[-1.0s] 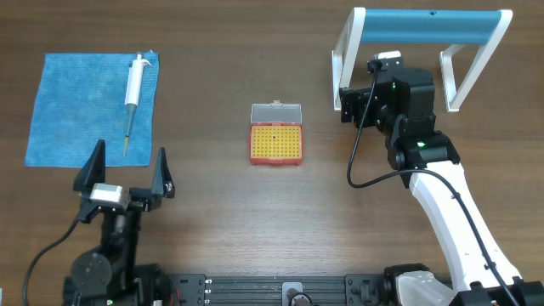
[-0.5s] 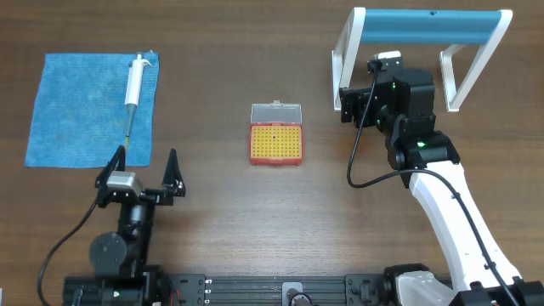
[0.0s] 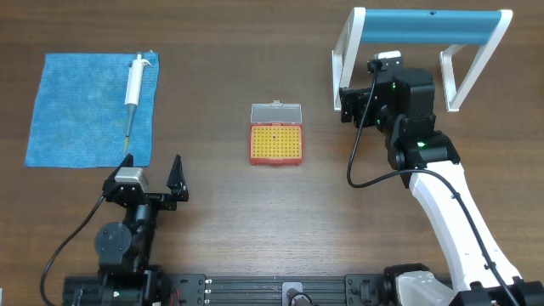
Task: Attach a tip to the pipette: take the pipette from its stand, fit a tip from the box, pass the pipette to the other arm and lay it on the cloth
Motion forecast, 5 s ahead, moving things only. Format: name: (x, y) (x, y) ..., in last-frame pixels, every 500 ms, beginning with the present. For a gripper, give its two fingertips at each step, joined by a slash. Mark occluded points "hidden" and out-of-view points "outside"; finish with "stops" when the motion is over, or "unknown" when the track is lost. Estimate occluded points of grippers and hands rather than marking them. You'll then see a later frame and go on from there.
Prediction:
robot's right gripper: (342, 91)/(382, 86) (342, 91)/(382, 86) (343, 95)/(381, 91) (346, 98)/(388, 94) (368, 132)/(413, 127) (381, 148)/(426, 146) (383, 157)/(427, 158) stops

